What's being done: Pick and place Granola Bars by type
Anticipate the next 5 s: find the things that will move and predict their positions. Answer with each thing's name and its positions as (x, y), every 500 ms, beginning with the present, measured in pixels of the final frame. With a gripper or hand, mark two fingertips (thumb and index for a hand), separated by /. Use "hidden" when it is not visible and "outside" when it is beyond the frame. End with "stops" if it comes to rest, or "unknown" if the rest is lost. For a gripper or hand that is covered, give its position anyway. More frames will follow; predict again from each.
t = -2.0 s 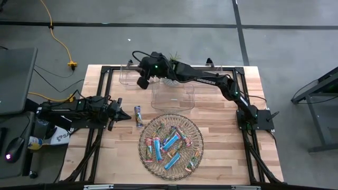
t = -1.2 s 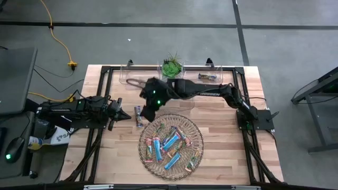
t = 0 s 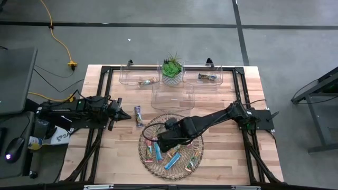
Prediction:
robot's right gripper: (171, 140)/(175, 138) (179, 142)/(184, 139) (181, 138)/(188, 134) (182, 139)/(188, 135) (182, 139)/(187, 136) (183, 139)/(186, 137) (184, 137)/(186, 135) (181, 133)/(183, 132) (168, 114)/(170, 113) (164, 98)/(166, 96) (170, 86)/(171, 84)

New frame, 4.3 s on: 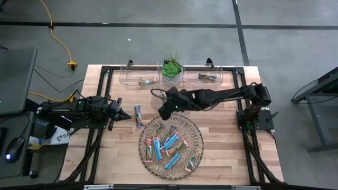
hand on the left: outside outside (301, 96)/(297, 100) (282, 61)/(278, 65) (257, 27)/(256, 33) outside outside outside outside outside outside
robot's right gripper: (163, 104)/(165, 103) (169, 89)/(170, 87) (172, 85)/(172, 82) (175, 91)/(175, 88) (173, 99)/(174, 97) (170, 105)/(171, 103) (168, 107)/(169, 105) (168, 108)/(169, 106) (169, 108)/(169, 105) (168, 108)/(170, 103) (166, 102)/(168, 97)

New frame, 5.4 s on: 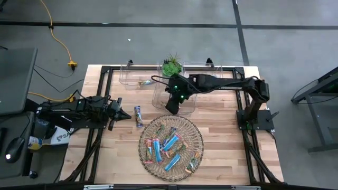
robot's right gripper: (165, 108)/(168, 104) (169, 132)/(171, 130) (176, 156)/(181, 155) (185, 171)/(191, 171) (188, 170)/(195, 170) (194, 167)/(200, 167) (193, 165)/(200, 165) (195, 163)/(201, 164) (194, 159)/(201, 160) (191, 161)/(198, 161) (191, 159)/(197, 160)

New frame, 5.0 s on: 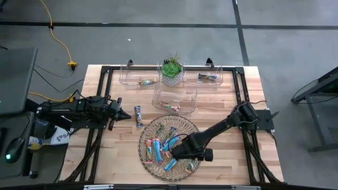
orange and green granola bar: (193, 163) (193, 163) (193, 163) (193, 162) (193, 161) (193, 161) (189, 162) (183, 162) (177, 160) hidden (146, 73)
robot's right gripper: (191, 159)/(197, 160) (191, 158)/(197, 159) (192, 160)/(198, 161) (189, 161)/(195, 162) (188, 160)/(194, 161) (188, 161)/(192, 161) (187, 163)/(189, 163) (183, 163)/(185, 163) (169, 154)/(171, 154) (148, 126)/(149, 125) (142, 93)/(143, 91)

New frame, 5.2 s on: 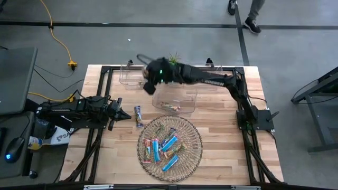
orange and green granola bar: (146, 73) (140, 60) (144, 70) (146, 71) (142, 74) (139, 77) stops
hand on the left: outside outside outside (269, 5)/(266, 7) (283, 30)/(279, 31) (297, 54)/(292, 54) (306, 102)/(301, 100) (303, 130)/(297, 125) outside outside outside
robot's right gripper: (144, 77)/(145, 76) (137, 61)/(137, 59) (141, 71)/(141, 70) (145, 73)/(145, 72) (144, 74)/(146, 71) (138, 69)/(141, 65) (130, 66)/(133, 62) (132, 113)/(134, 110) (141, 143)/(145, 139) (151, 162)/(154, 157) (174, 178)/(177, 172)

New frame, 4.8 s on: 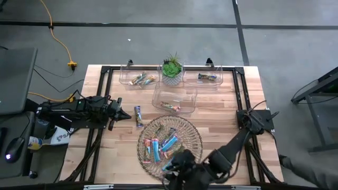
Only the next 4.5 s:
robot's right gripper: (163, 176)/(166, 170) (184, 171)/(187, 165) (177, 160)/(179, 154) (174, 155)/(175, 148) (175, 156)/(174, 148) (176, 154)/(175, 147) (178, 151)/(176, 144) (177, 151)/(176, 143) (177, 154)/(176, 147) (176, 154)/(175, 147)

